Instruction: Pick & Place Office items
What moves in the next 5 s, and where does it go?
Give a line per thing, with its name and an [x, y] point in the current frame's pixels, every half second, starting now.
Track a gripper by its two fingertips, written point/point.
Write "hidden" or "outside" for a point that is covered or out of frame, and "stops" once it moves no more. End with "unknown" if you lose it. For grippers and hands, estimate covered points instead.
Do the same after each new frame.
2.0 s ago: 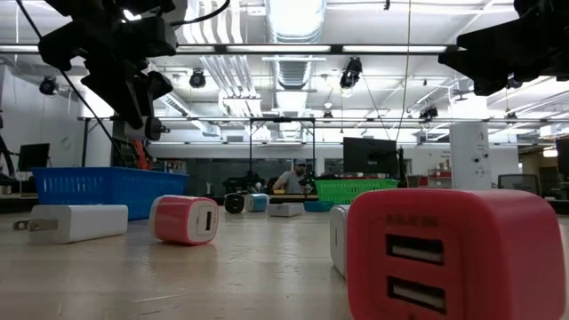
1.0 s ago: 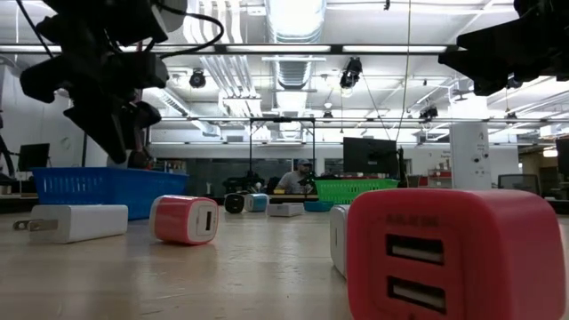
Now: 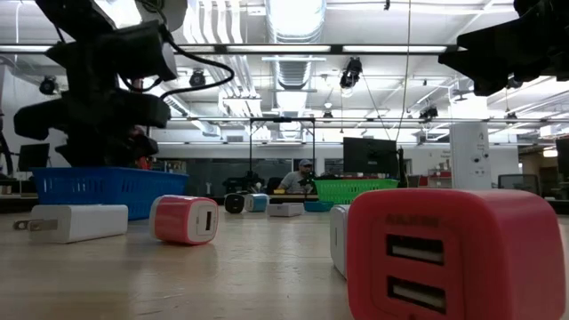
robot's left gripper: [119, 203]/[107, 203] [121, 206]/[109, 206] [119, 207]/[107, 207] [118, 210]/[97, 210] [125, 208]/[103, 207] [129, 197]/[107, 195] [153, 160]/[134, 154] [190, 145]/[172, 137] [217, 84]/[198, 68] [215, 58]/[194, 41] [217, 69]/[196, 53]

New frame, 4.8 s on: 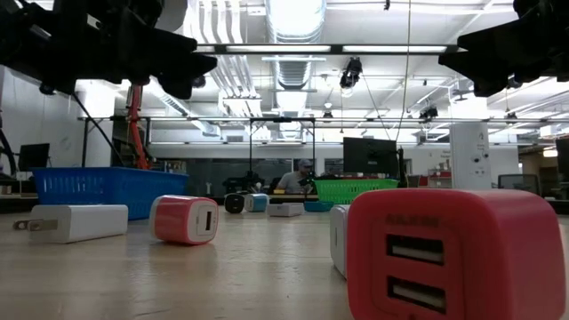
robot's left gripper: [215, 62]/[194, 46] [218, 73]/[197, 57] [218, 74]/[197, 58] [217, 78]/[196, 64] stops
robot's right gripper: [457, 43]/[440, 60] [452, 44]/[433, 64] [417, 57]/[396, 77] [445, 97]/[414, 120] [474, 137]/[433, 161] [488, 189]/[444, 201] [479, 218]/[438, 222] [465, 219]/[431, 221] [452, 219]/[433, 219] [471, 221]/[448, 221] [414, 192]/[397, 194]

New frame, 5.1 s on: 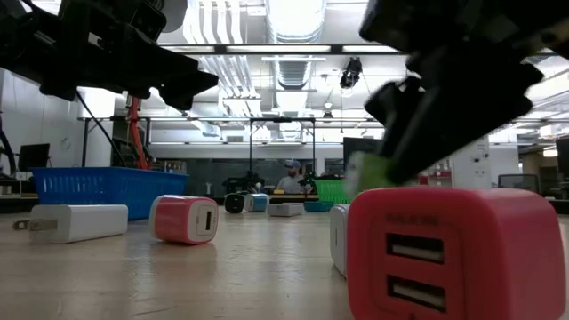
green and white USB charger: [373, 179] [292, 105] [277, 74] [249, 71] [239, 40] stops
robot's left gripper: [217, 80]/[195, 66] [217, 78]/[195, 64] [219, 51]/[198, 34] [215, 30]/[192, 9] [219, 40]/[195, 21] [219, 31]/[196, 11] [252, 44]/[232, 24] [251, 32]/[231, 11] [250, 30]/[233, 13] [249, 31]/[234, 17] [250, 34]/[239, 24]
robot's right gripper: [391, 176]/[376, 179] [299, 103]/[296, 110] [282, 62]/[283, 72] [252, 65]/[256, 74] [241, 39]/[246, 49] stops

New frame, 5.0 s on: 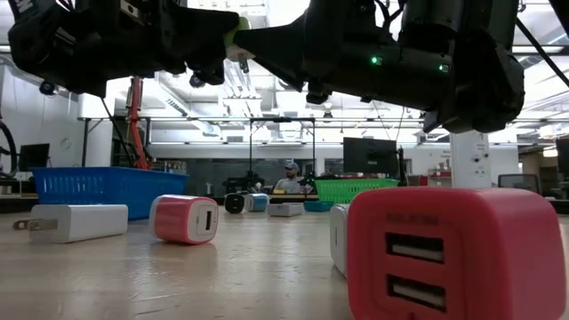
green and white USB charger: [237, 39] [237, 39] [237, 39] [239, 43] [240, 46] [241, 47] [240, 49] [239, 55] [220, 72] [203, 83] [193, 115]
robot's left gripper: [250, 34]/[239, 24] [250, 34]/[239, 25] [250, 34]/[239, 25] [251, 38]/[241, 30] [250, 36]/[240, 28] [250, 36]/[239, 28] [250, 38]/[239, 30] [249, 43]/[239, 36] [233, 64]/[222, 57] [214, 74]/[203, 68] [207, 108]/[198, 103]
robot's right gripper: [239, 38]/[244, 47] [239, 38]/[244, 47] [239, 37]/[244, 46] [231, 42]/[245, 65] [225, 89]/[243, 105] [245, 122]/[259, 134] [295, 111]/[300, 127] [378, 90]/[372, 109] [406, 86]/[395, 106] [420, 97]/[407, 115] [420, 97]/[407, 114]

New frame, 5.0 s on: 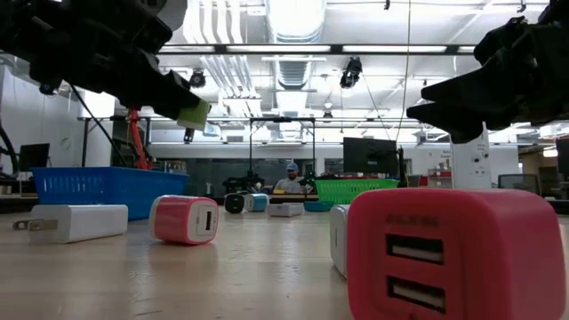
green and white USB charger: [193, 115] [182, 124] [161, 136] hidden hidden hidden hidden hidden hidden hidden hidden
robot's left gripper: [207, 108]/[198, 103] [196, 120]/[189, 116] [173, 135]/[170, 133] [149, 158]/[145, 159] [146, 183]/[142, 186] [146, 196]/[141, 200] [147, 200]/[142, 204] [148, 199]/[142, 205] [164, 177]/[160, 181] [208, 119]/[206, 118] [222, 96]/[216, 91]
robot's right gripper: [420, 97]/[407, 114] [420, 97]/[407, 114] [420, 98]/[407, 114] [420, 97]/[407, 114] [420, 96]/[407, 113] [420, 96]/[407, 113] [420, 96]/[407, 113] [420, 96]/[407, 113] [420, 97]/[407, 114] [419, 98]/[407, 115] [406, 116]/[397, 129]

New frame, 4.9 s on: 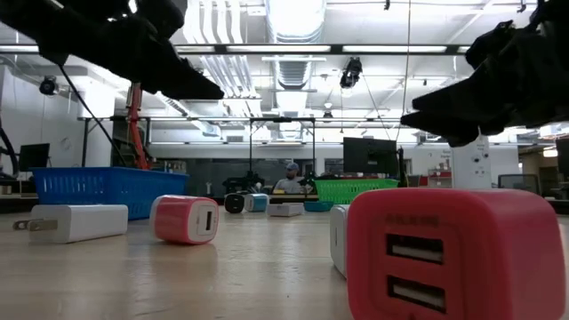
robot's right gripper: [410, 108]/[401, 123] [395, 135]/[389, 147] [400, 150]/[397, 156] [462, 154]/[447, 155] [515, 185]/[487, 175] [512, 206]/[486, 192] [509, 222]/[487, 205] [500, 225]/[478, 213] [456, 217]/[438, 213] [392, 174]/[385, 172] [378, 168]/[398, 173]

